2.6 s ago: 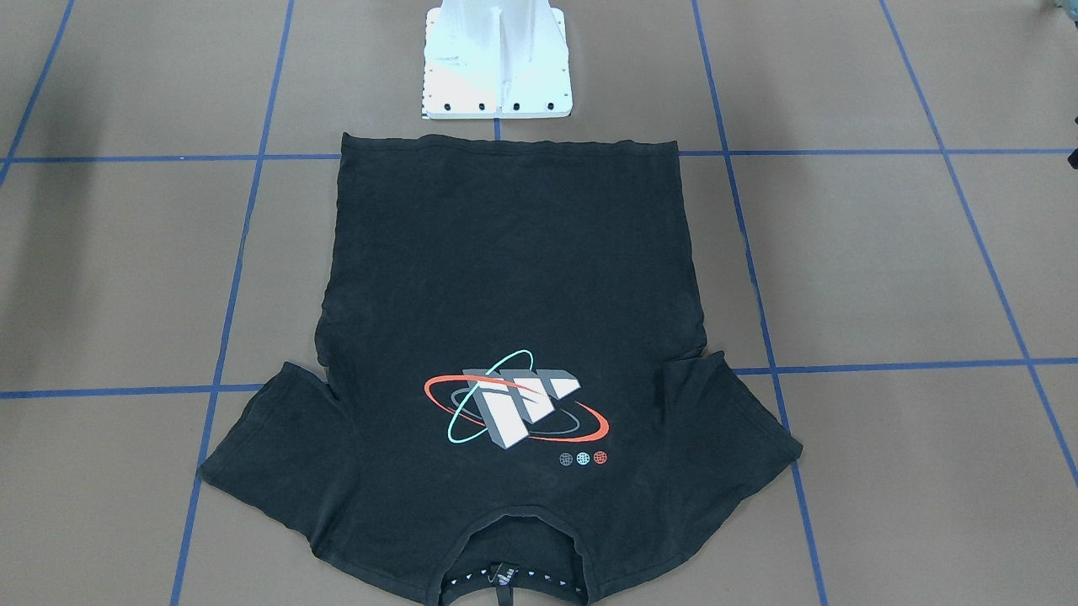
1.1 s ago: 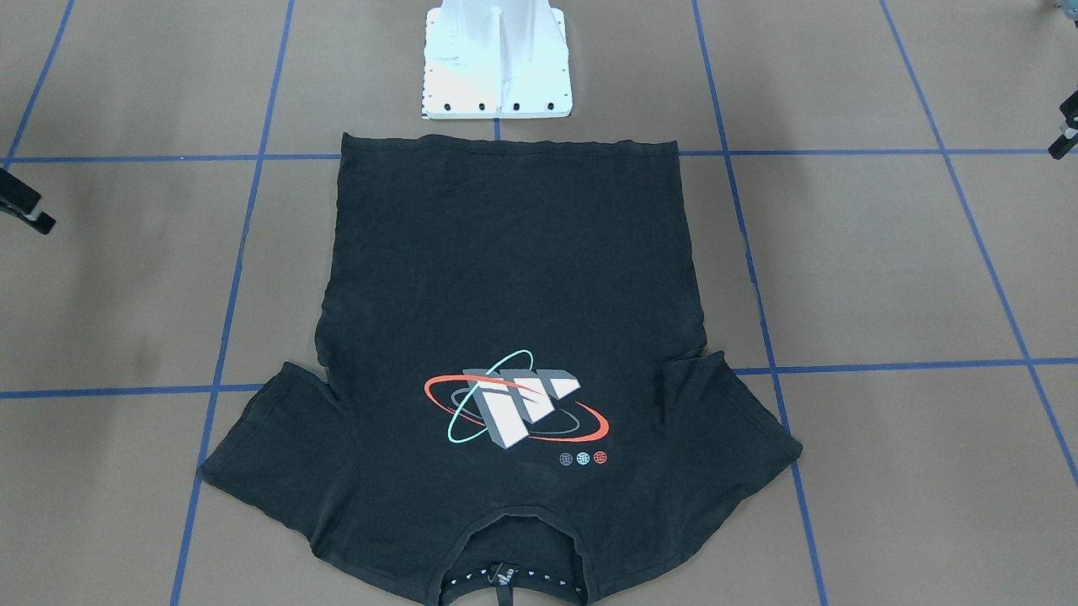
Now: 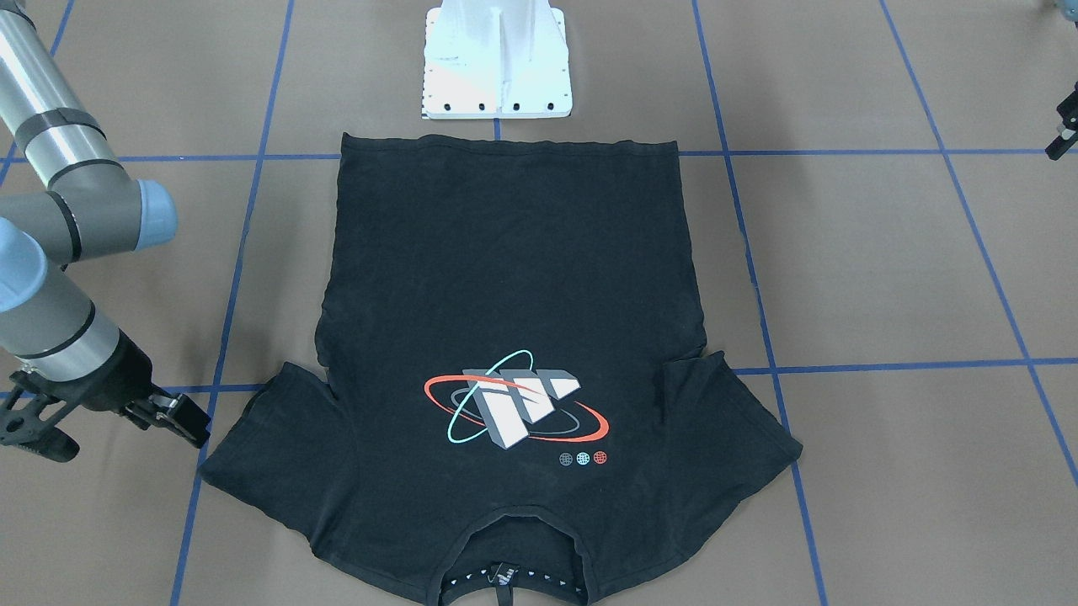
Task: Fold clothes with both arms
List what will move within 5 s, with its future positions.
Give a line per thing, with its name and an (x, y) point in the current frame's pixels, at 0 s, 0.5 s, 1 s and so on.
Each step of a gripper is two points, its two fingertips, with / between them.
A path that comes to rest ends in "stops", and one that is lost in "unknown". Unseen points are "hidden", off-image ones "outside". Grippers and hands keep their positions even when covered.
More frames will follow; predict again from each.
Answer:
robot's left gripper: outside/(1050, 158) outside/(1050, 158) outside/(1050, 158) outside/(1050, 158) outside/(1050, 157) outside/(1050, 157) outside/(1050, 157) outside/(1050, 158) outside/(1026, 212) (997, 330)/(929, 312) (918, 399)/(852, 383)
robot's right gripper: (204, 441)/(152, 424) (215, 475)/(166, 462) (227, 490)/(180, 478) (227, 488)/(183, 476) (215, 485)/(195, 480) (222, 481)/(220, 481) (309, 464)/(308, 464) (372, 476)/(370, 475) (390, 480)/(388, 480) (401, 478)/(400, 477) (417, 483)/(414, 482)

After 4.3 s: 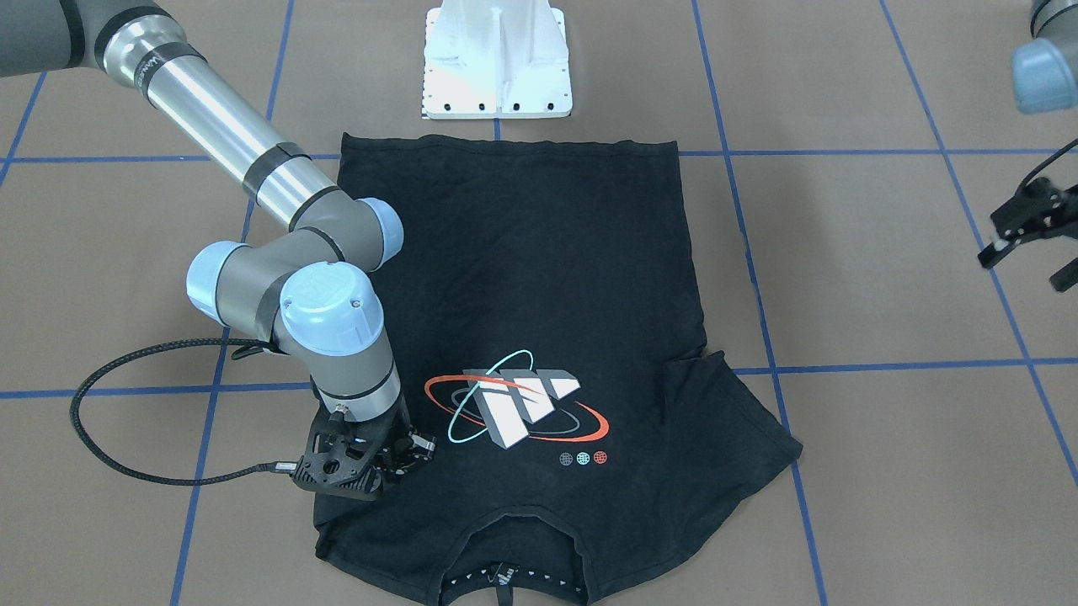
robot's left gripper: (1050, 285)/(983, 263) (948, 369)/(881, 352) (896, 420)/(833, 404) (849, 418)/(791, 404) (823, 424)/(778, 412) (810, 436)/(778, 428) (810, 448)/(783, 442) (807, 450)/(782, 444) (794, 448)/(794, 448) (777, 443)/(777, 443) (689, 430)/(688, 430)
robot's right gripper: (396, 478)/(394, 478) (412, 480)/(410, 480) (423, 485)/(414, 484) (458, 450)/(398, 439) (390, 376)/(331, 370) (333, 337)/(277, 332) (315, 333)/(260, 327) (310, 335)/(254, 329) (310, 335)/(254, 329) (303, 338)/(247, 332) (267, 342)/(211, 334)

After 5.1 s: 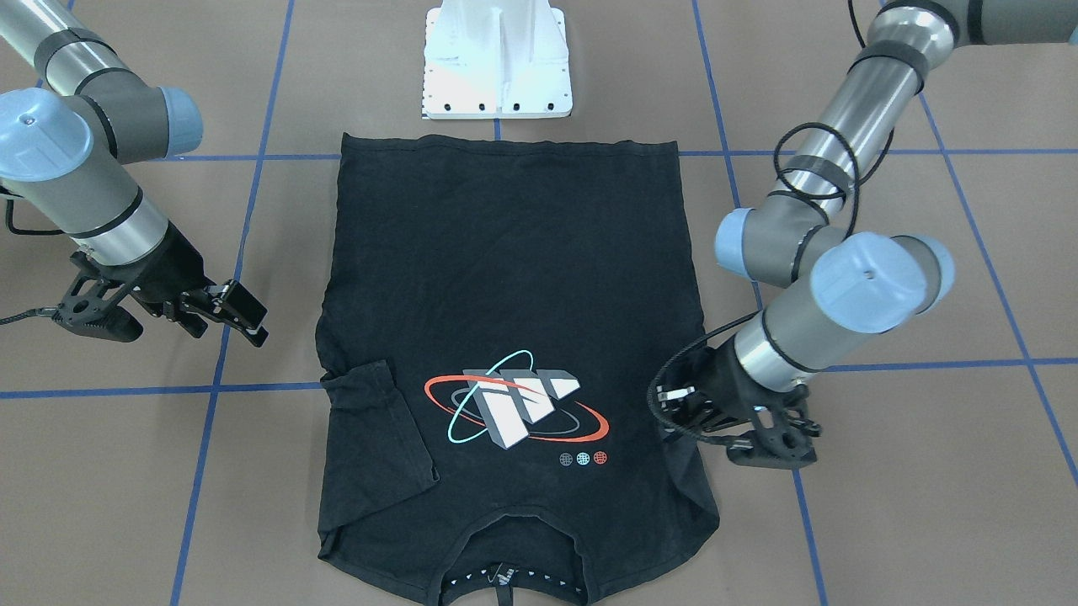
robot's left gripper: (666, 434)/(666, 434) (632, 453)/(632, 453) (636, 447)/(597, 445) (677, 355)/(618, 345) (711, 283)/(658, 271) (713, 257)/(662, 245) (712, 250)/(662, 238) (714, 240)/(664, 228) (711, 232)/(662, 221) (705, 229)/(656, 220) (703, 224)/(655, 215)
robot's right gripper: (262, 342)/(206, 334) (251, 342)/(196, 334) (249, 340)/(195, 329) (282, 260)/(242, 241) (331, 184)/(298, 165) (350, 139)/(317, 123) (357, 138)/(326, 125) (358, 141)/(330, 129) stops

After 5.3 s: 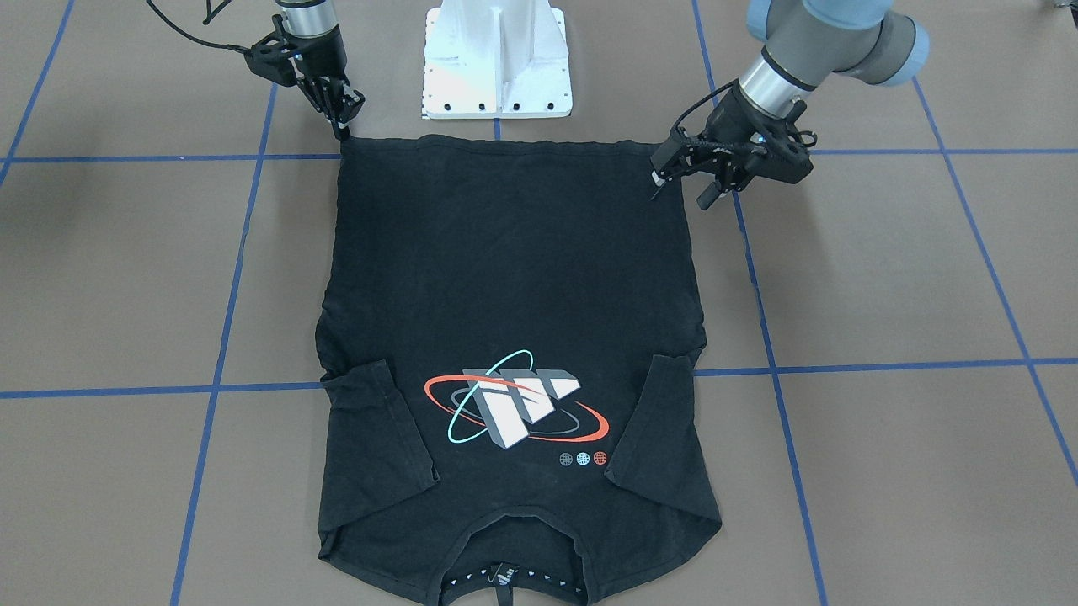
robot's left gripper: (697, 206)/(650, 197) (687, 160)/(644, 157) (694, 147)/(656, 148) (676, 152)/(647, 153) (665, 149)/(651, 150) (666, 150)/(652, 150) (662, 149)/(659, 150) (668, 141)/(667, 141) (656, 121)/(655, 121) (644, 98)/(643, 98) (631, 114)/(630, 114)
robot's right gripper: (346, 141)/(342, 139) (346, 138)/(345, 138) (345, 137)/(345, 137) (342, 138)/(342, 138) (342, 138)/(341, 138) (341, 139)/(341, 139) (341, 139)/(341, 139) (340, 137)/(340, 137) (332, 117)/(332, 117) (320, 94)/(320, 94) (296, 121)/(296, 121)

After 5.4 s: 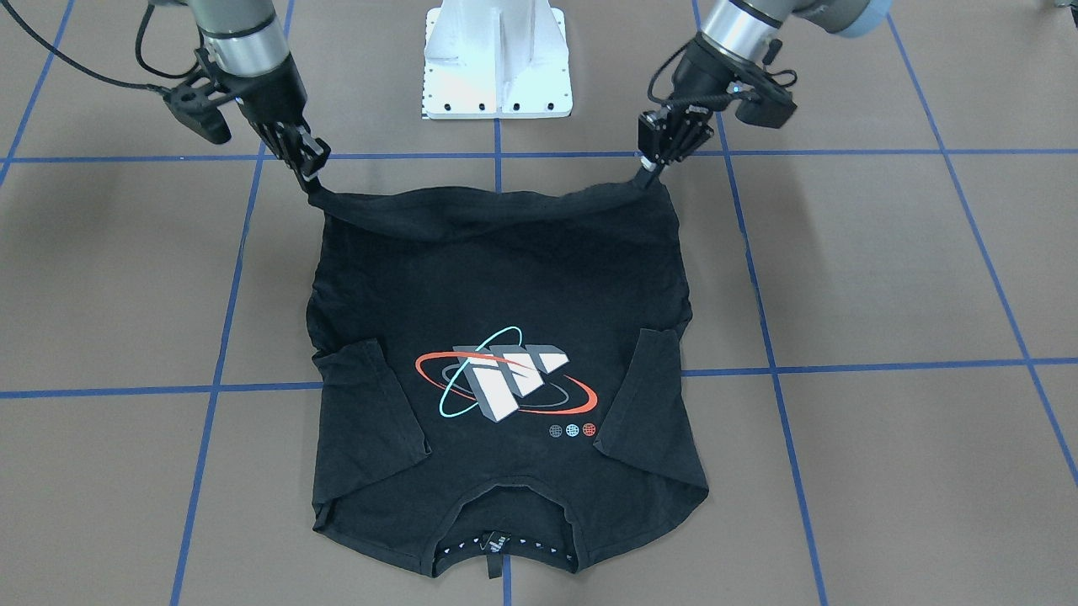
black printed T-shirt: (504, 374) (506, 396) (507, 414) (508, 420) (509, 426) stops
robot's left gripper: (643, 187)/(642, 187) (701, 287)/(700, 288) (728, 363)/(727, 364) (730, 412)/(728, 413) (729, 453)/(728, 453) (755, 480)/(743, 488) (794, 479)/(755, 502) (788, 473)/(748, 493) (794, 458)/(755, 477) (796, 457)/(757, 475) (801, 453)/(762, 471)
robot's right gripper: (313, 192)/(313, 192) (296, 277)/(295, 277) (273, 348)/(273, 348) (267, 417)/(267, 417) (264, 452)/(264, 452) (273, 491)/(272, 489) (310, 514)/(278, 471) (308, 398)/(274, 361) (330, 329)/(301, 297) (356, 317)/(327, 288) (359, 315)/(333, 290)

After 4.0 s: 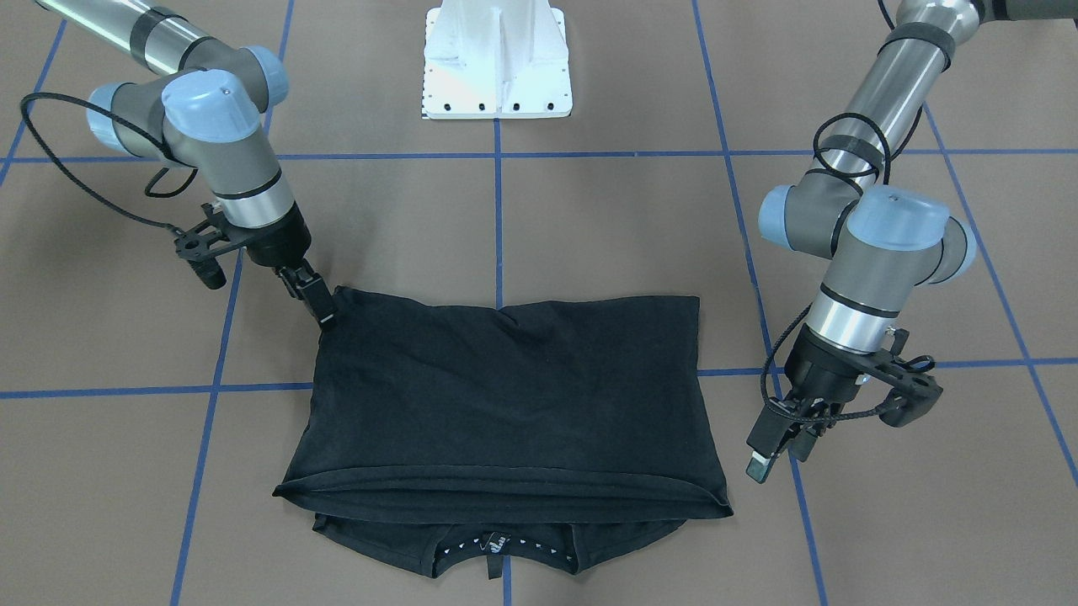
black printed T-shirt: (509, 431) (509, 431) (509, 431) (509, 431) (501, 416) (474, 367) (447, 318) (433, 291) stops
robot's left gripper: (794, 458)/(755, 477) (796, 457)/(757, 475) (801, 453)/(762, 472) (800, 452)/(762, 471) (798, 452)/(760, 471) (790, 449)/(751, 465) (761, 414)/(721, 427) (716, 348)/(677, 358) (680, 288)/(643, 302) (653, 273)/(623, 286) (641, 279)/(618, 290)
robot's right gripper: (328, 330)/(299, 298) (355, 317)/(327, 289) (359, 315)/(334, 290) (352, 315)/(331, 293) (332, 300)/(331, 300) (299, 221)/(298, 221) (351, 98)/(350, 97) (368, 87)/(352, 75) (357, 125)/(326, 96) (361, 181)/(333, 150) (360, 187)/(333, 156)

